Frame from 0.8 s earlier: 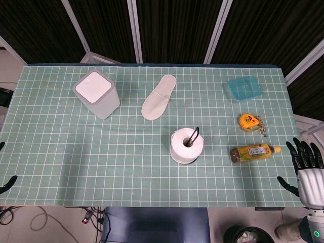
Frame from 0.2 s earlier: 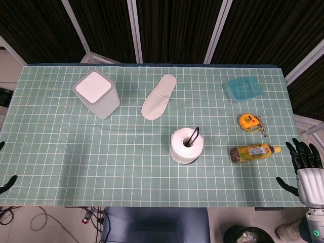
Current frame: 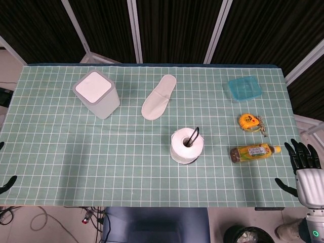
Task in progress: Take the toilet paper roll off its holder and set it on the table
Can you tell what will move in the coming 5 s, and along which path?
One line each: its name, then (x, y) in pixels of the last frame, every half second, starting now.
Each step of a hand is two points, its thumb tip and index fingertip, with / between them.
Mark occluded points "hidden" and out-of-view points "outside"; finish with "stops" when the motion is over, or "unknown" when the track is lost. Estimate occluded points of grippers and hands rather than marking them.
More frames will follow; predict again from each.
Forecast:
white toilet paper roll: (187, 145) (187, 145) (187, 145) (187, 145) (186, 145) (184, 145) (182, 140) (182, 134) (207, 104) (256, 75) (263, 111)
black wire roll holder: (186, 147) (186, 147) (186, 147) (186, 147) (185, 147) (183, 146) (180, 142) (178, 138) (183, 134) (186, 131) (186, 131)
right robot hand: (275, 179)/(285, 143) (257, 181)/(270, 143) (226, 173)/(238, 137) (203, 170)/(213, 136) (191, 166)/(202, 134) (183, 161)/(194, 130) (179, 154)/(192, 124) (178, 147)/(193, 119) (201, 122)/(225, 88) (244, 98)/(284, 60) (255, 129)/(284, 94)

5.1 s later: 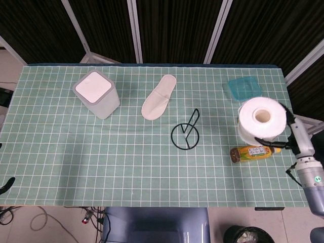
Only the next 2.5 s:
white toilet paper roll: (262, 121) (224, 165) (190, 167) (178, 165) (181, 165) (181, 165)
right robot hand: (255, 138)/(279, 103) (224, 182)/(234, 146) (191, 185)/(197, 148) (177, 182)/(183, 146) (203, 173)/(211, 134) (262, 182)/(268, 144)

